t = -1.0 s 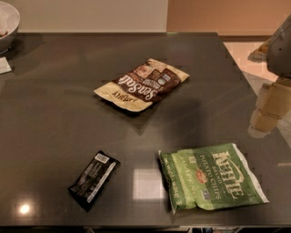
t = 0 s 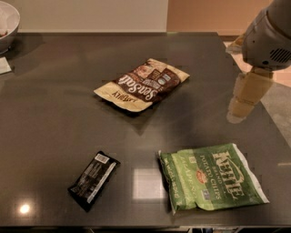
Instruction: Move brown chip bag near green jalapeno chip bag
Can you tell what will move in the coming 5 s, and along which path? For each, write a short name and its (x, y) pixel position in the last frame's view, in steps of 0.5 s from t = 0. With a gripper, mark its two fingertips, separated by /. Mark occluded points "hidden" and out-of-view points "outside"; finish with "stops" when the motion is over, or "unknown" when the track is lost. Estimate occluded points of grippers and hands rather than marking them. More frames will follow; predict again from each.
brown chip bag: (141, 86) (141, 86) (141, 86) (141, 86) (141, 86) (141, 86) (141, 84) (143, 85) (146, 88) (153, 93) (162, 101)
robot gripper: (233, 121)/(227, 51) (211, 110)/(202, 48) (193, 102)/(181, 46) (181, 98)/(167, 52) (174, 97)/(159, 57) (169, 97)/(155, 64) (164, 94)/(152, 66) (163, 89)/(158, 77) (166, 87)/(163, 81) (174, 90)/(171, 83) (186, 94)/(182, 86)

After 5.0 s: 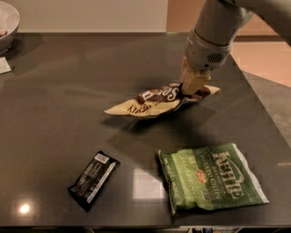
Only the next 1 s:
brown chip bag: (162, 101) (168, 107) (174, 114)
robot gripper: (186, 94)/(182, 86) (193, 101)/(190, 92) (201, 108)/(198, 98)

